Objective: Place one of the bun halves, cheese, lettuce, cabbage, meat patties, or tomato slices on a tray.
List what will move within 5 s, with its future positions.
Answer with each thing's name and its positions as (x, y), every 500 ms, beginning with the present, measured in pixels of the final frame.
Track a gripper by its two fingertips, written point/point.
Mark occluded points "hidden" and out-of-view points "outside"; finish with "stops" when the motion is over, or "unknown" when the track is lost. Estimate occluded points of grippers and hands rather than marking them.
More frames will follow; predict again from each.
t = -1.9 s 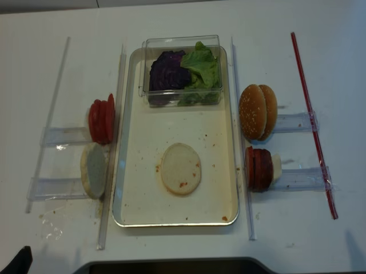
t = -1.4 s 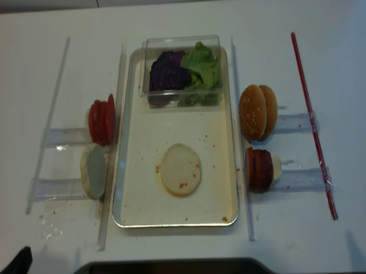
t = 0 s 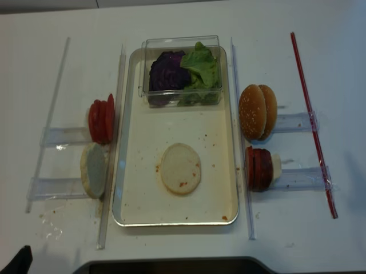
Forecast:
right gripper: outside outside outside outside (238, 17)/(259, 10) (219, 56)/(238, 47) (213, 62)/(230, 54) (206, 67)/(222, 59) (201, 72)/(217, 64) (200, 77)/(215, 69) (200, 81)/(214, 73)

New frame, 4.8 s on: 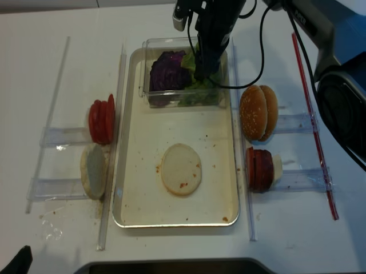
green lettuce leaf: (201, 67) (201, 67) (201, 68) (201, 67) (202, 67) (201, 62) (200, 48) (198, 41) (191, 76) (183, 115) (177, 136)
right gripper: (199, 80)/(214, 72) (200, 83)/(214, 74) (202, 85)/(214, 77) (204, 84)/(213, 77) (206, 79)/(212, 75) (207, 71)/(211, 68) (208, 54)/(212, 51) (207, 50)/(211, 47) (202, 84)/(206, 81) (195, 124)/(199, 122) (187, 151)/(191, 149)

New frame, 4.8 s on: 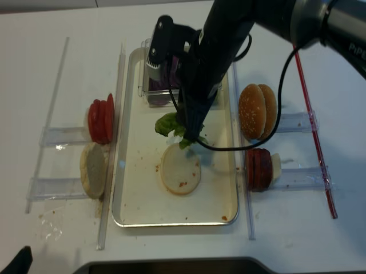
green lettuce leaf: (179, 130) (176, 141) (177, 149) (178, 157) (179, 162) (179, 167) (181, 167) stops
right gripper: (190, 142)/(194, 139) (186, 157)/(190, 155) (186, 168)/(190, 165) (185, 177)/(189, 175) (183, 180)/(189, 175) (183, 182)/(190, 174) (172, 171)/(183, 162) (160, 157)/(176, 149) (164, 134)/(185, 126) (186, 101)/(211, 91) (208, 68)/(238, 57)

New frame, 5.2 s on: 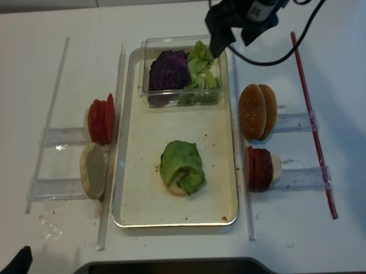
right gripper: (215, 58)/(246, 46) (265, 37)/(299, 26) (312, 9)/(347, 2) outside outside outside outside outside outside outside outside

